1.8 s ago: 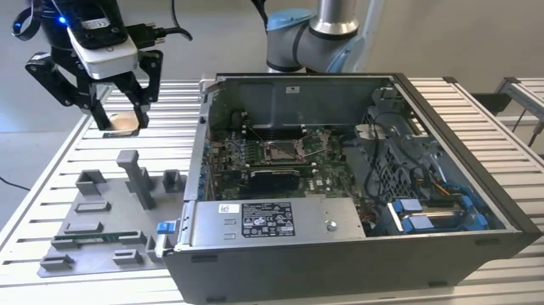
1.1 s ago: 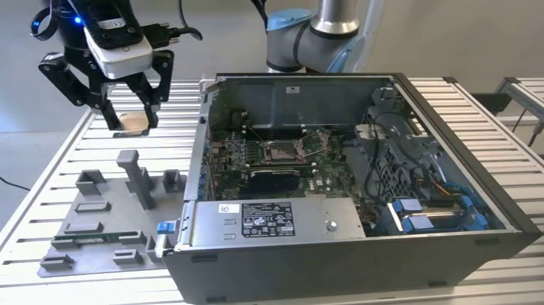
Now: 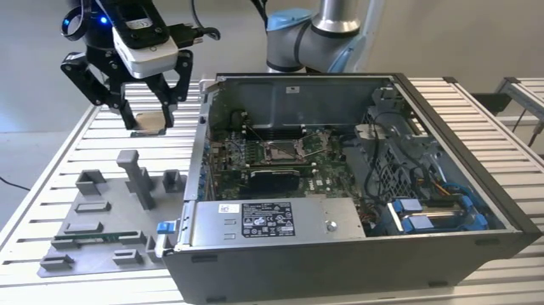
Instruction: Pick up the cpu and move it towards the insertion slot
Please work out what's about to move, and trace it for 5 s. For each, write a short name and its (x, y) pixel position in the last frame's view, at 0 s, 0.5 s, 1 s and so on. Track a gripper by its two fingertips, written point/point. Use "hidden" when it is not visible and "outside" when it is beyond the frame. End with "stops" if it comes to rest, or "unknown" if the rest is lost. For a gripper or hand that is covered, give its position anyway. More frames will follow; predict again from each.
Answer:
square CPU chip: (150, 123) (157, 123) (167, 123) (181, 123) (193, 122) (205, 122) (218, 122) (230, 122) (243, 121) (253, 121) (263, 121)
gripper: (158, 127)/(158, 127) (165, 127)/(165, 127) (174, 127)/(174, 127) (186, 127)/(186, 127) (198, 127)/(198, 127) (209, 127)/(209, 127) (221, 127)/(221, 127) (232, 127)/(232, 127) (244, 127)/(244, 127) (256, 128)/(256, 128) (267, 128)/(267, 128)

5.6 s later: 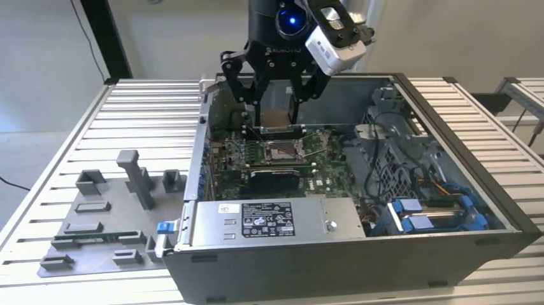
square CPU chip: (275, 120) (285, 120) (295, 120) (305, 119) (314, 119) (321, 119) (326, 119) (324, 118) (323, 118) (322, 116) (320, 114)
gripper: (278, 128)/(278, 128) (287, 128)/(287, 128) (295, 128)/(295, 128) (304, 128)/(304, 128) (313, 128)/(313, 128) (322, 128)/(322, 128) (324, 128)/(324, 128) (324, 128)/(324, 128) (322, 127)/(322, 127) stops

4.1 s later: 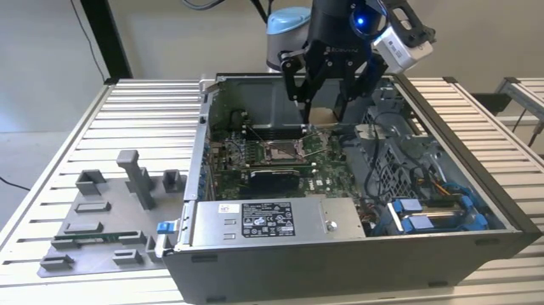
square CPU chip: (323, 118) (321, 116) (320, 114) (318, 112) (317, 110) (317, 109) stops
gripper: (322, 127)/(322, 127) (320, 126)/(320, 126) (319, 123)/(319, 123) (318, 121)/(318, 121) (317, 119)/(317, 119) (316, 117)/(316, 117) stops

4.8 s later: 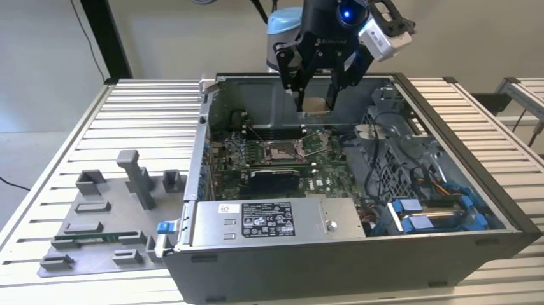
square CPU chip: (315, 106) (315, 105) (315, 105) (314, 104) (314, 103) (312, 101) (310, 98) (307, 94) (302, 92) (296, 92) (293, 91)
gripper: (315, 114)/(315, 114) (314, 113)/(314, 113) (314, 113)/(314, 113) (314, 112)/(314, 112) (313, 111)/(313, 111) (312, 108)/(312, 108) (310, 105)/(310, 105) (306, 101)/(306, 101) (302, 99)/(302, 99) (296, 98)/(296, 98) (292, 97)/(292, 97)

